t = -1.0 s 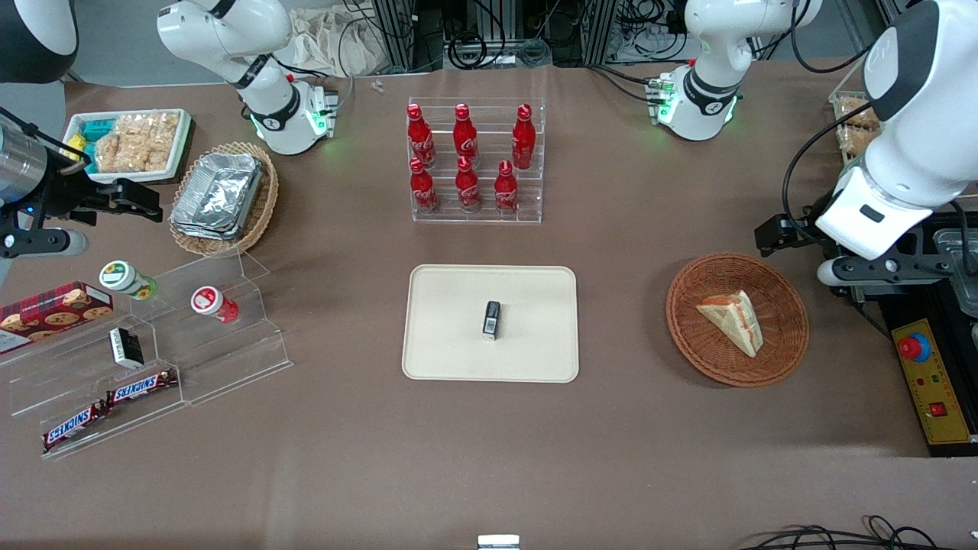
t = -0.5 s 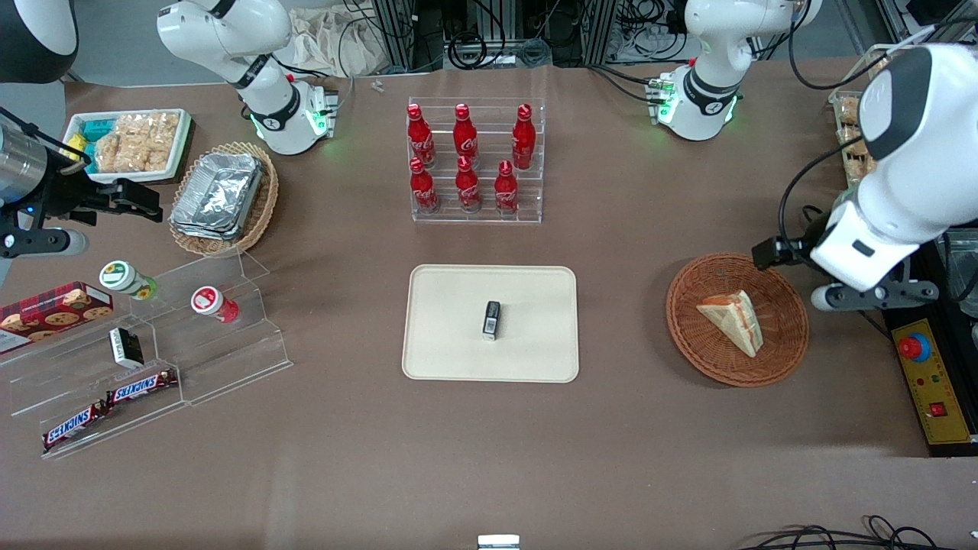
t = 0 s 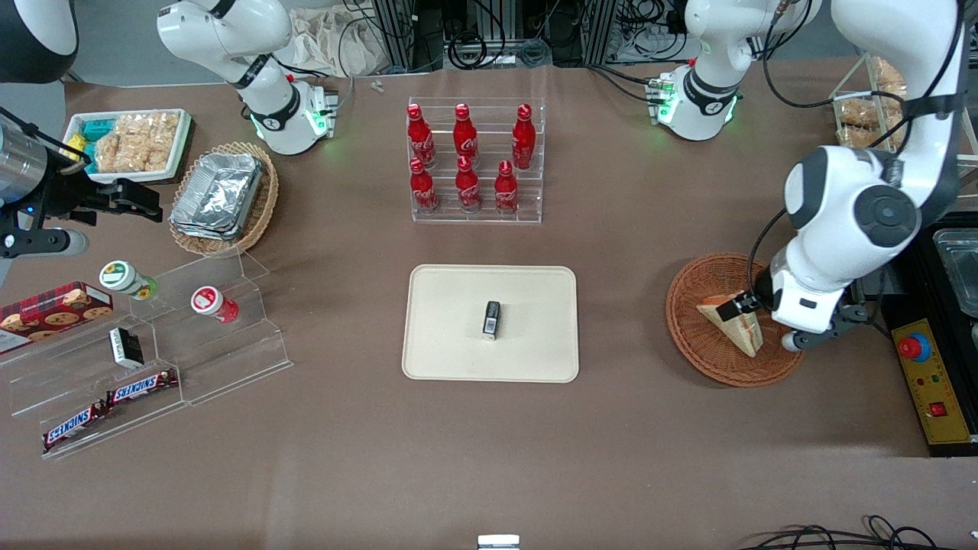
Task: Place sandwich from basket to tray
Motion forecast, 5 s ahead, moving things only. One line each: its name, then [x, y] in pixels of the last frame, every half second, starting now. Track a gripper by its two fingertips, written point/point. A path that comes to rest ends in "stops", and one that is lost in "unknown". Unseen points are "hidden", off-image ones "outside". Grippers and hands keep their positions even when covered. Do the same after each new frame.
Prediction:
triangular sandwich: [733, 321] [733, 321] [733, 321] [733, 321] [736, 318] [751, 306] [715, 291] [617, 304] [562, 327] hidden hidden
gripper: [728, 322]/[767, 302] [734, 317]/[766, 290] [737, 319]/[766, 292] [725, 323]/[753, 297] [732, 319]/[744, 308] [740, 312]/[751, 303] [742, 271]/[754, 267] [605, 281]/[616, 281] [550, 320]/[559, 321] [554, 337]/[563, 337] [538, 346]/[573, 347]

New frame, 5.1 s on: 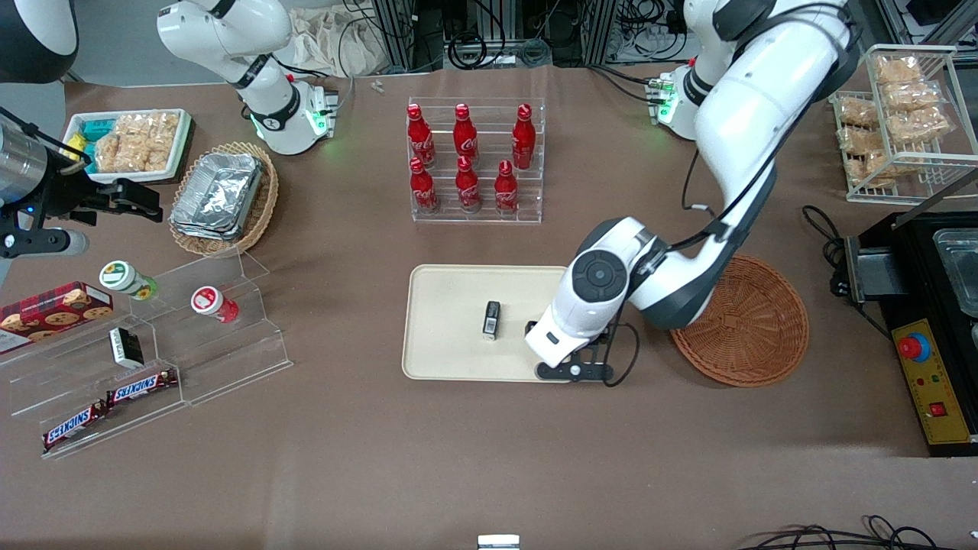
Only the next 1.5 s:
gripper: [540, 347]/[582, 348] [628, 331]/[681, 322] [721, 293]/[777, 284] [764, 284]/[824, 283]

